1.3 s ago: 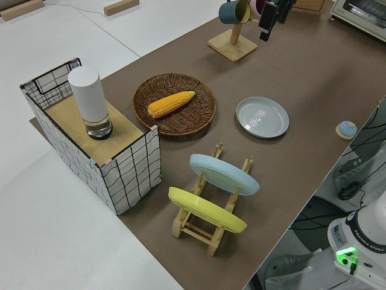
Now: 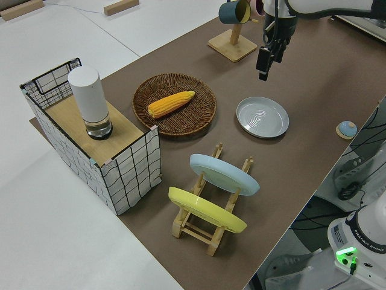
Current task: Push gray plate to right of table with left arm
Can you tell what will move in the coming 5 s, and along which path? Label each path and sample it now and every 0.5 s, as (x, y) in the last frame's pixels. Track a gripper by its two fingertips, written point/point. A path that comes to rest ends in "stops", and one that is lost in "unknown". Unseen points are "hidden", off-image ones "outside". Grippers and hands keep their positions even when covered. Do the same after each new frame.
gray plate: (262, 117) (262, 117) (262, 117) (262, 117) (263, 117) (264, 113) (275, 103) (285, 93) (296, 83) (307, 75) (311, 71)
black robot gripper: (262, 80)/(264, 79) (256, 100)/(258, 98) (251, 120)/(252, 118) (247, 133)/(249, 132) (249, 134)/(251, 132) (253, 130)/(255, 128) (265, 120)/(267, 118) (277, 110)/(279, 108) (290, 100)/(292, 98) (302, 91)/(304, 89) (305, 88)/(307, 86)

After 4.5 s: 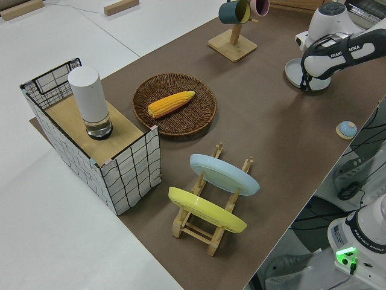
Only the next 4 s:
gray plate: (308, 74) (311, 71) (314, 68) stops
black robot gripper: (303, 90)/(305, 88) (305, 88)/(307, 86) (306, 86)/(307, 85) (295, 87)/(297, 86) (285, 87)/(286, 86) (271, 78)/(272, 77) (256, 69)/(258, 68) (256, 59)/(258, 58) (260, 50)/(262, 48)

